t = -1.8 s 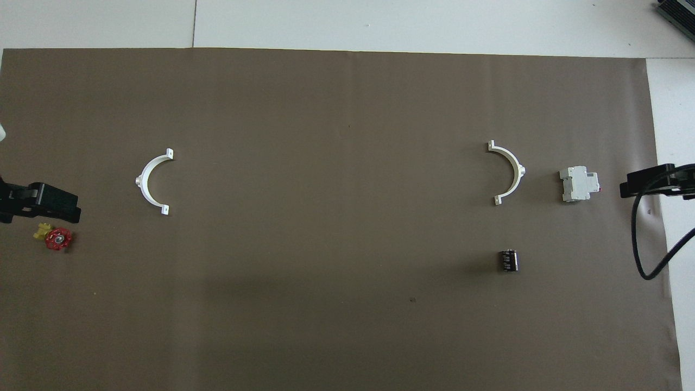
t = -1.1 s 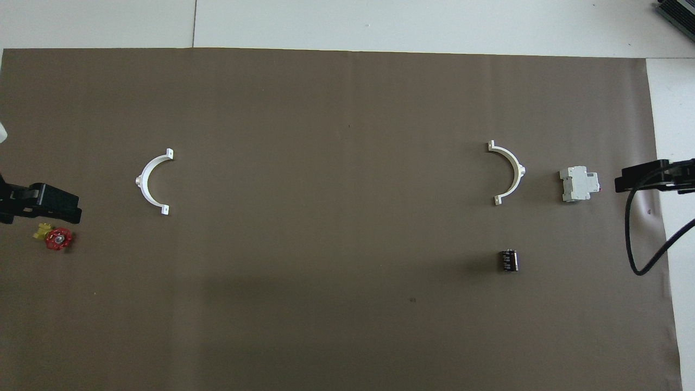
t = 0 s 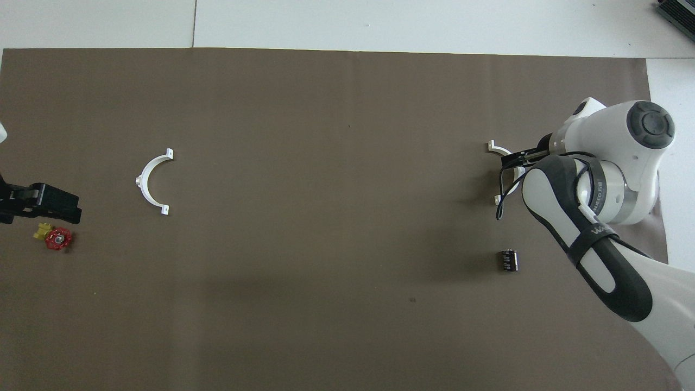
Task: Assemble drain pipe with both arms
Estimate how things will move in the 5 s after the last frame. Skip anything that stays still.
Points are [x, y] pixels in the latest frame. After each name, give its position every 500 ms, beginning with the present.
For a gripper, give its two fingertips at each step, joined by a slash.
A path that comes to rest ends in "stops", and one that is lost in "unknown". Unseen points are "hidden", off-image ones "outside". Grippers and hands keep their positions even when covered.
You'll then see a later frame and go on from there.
white half-ring pipe clamp: [508, 173] [508, 173] [508, 174] [506, 169] [442, 172] [379, 180] [349, 192] [348, 195] stops
robot's left gripper: [72, 215]/[8, 216] [72, 215]/[8, 216] [72, 215]/[8, 216] [72, 215]/[8, 216] [72, 215]/[8, 216] [72, 215]/[8, 216] [72, 215]/[8, 216] [72, 214]/[9, 215] [73, 214]/[9, 215] [73, 214]/[9, 215] [89, 201]/[31, 203]
robot's right gripper: [543, 158]/[506, 165] [537, 165]/[503, 172] [525, 168]/[514, 171] [520, 159]/[512, 160] [466, 155]/[457, 154] [387, 184]/[379, 184] [365, 195]/[357, 195] [366, 195]/[358, 195] [366, 197]/[354, 197] [398, 175]/[359, 172] [507, 147]/[463, 144]

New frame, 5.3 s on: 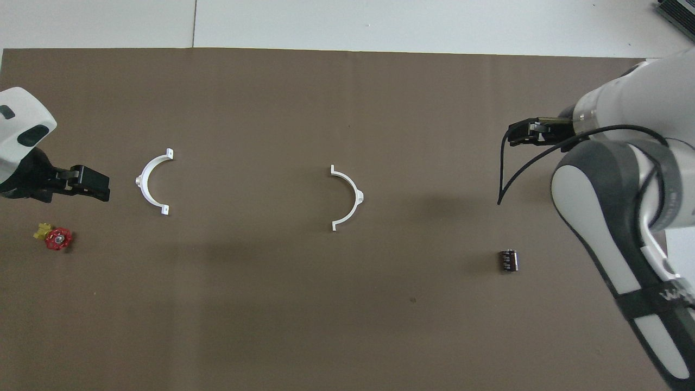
white half-ring pipe clamp: [154, 181] [154, 181] [154, 181] [154, 181] [154, 181] [156, 179] [158, 174] [164, 171] [197, 176] [219, 181] [268, 183]
robot's left gripper: [106, 192]/[52, 194] [136, 181]/[90, 184] [143, 179]/[101, 184] [152, 172]/[114, 177] [156, 173]/[121, 177] [154, 173]/[127, 176] [146, 174]/[138, 175] [154, 170]/[145, 171] [191, 175]/[182, 175] [227, 179]/[218, 178] [257, 178]/[249, 178]
robot's right gripper: [587, 148]/[539, 142] [654, 171]/[599, 163] [662, 179]/[605, 176] [662, 185]/[605, 184] [665, 186]/[607, 185] stops

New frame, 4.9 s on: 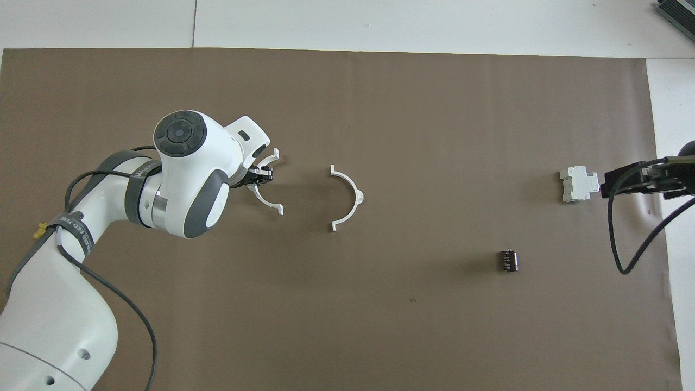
white half-ring pipe clamp: [264, 182] [278, 183] [295, 190] [306, 193] [310, 191] [311, 191] [314, 194] stops
robot's left gripper: [254, 179]/[245, 179] [272, 181]/[264, 181] [288, 187]/[279, 188] [296, 191]/[288, 191] [298, 189]/[290, 190] [298, 189]/[290, 190] [302, 191]/[294, 191] stops

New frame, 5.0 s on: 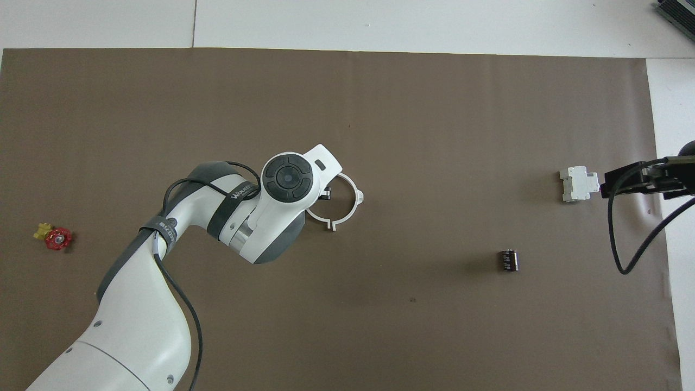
robot's left gripper: [305, 192]/[296, 191] [305, 192]/[297, 191] [306, 192]/[298, 191] [306, 192]/[298, 191] [320, 198]/[288, 193] [322, 197]/[286, 192] [314, 181]/[275, 178] [257, 164]/[211, 164] [165, 154]/[114, 156] [95, 158]/[40, 160] [67, 163]/[10, 166]

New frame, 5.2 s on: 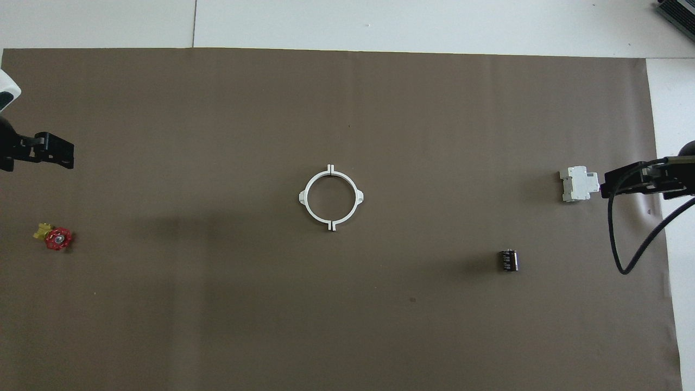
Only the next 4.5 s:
robot's left gripper: [65, 162]/[8, 165] [39, 176]/outside [41, 187]/outside [18, 191]/outside [55, 189]/outside [101, 186]/[44, 186] [85, 187]/[26, 188] [89, 189]/[29, 190] [85, 188]/[24, 190] [84, 188]/[23, 190]

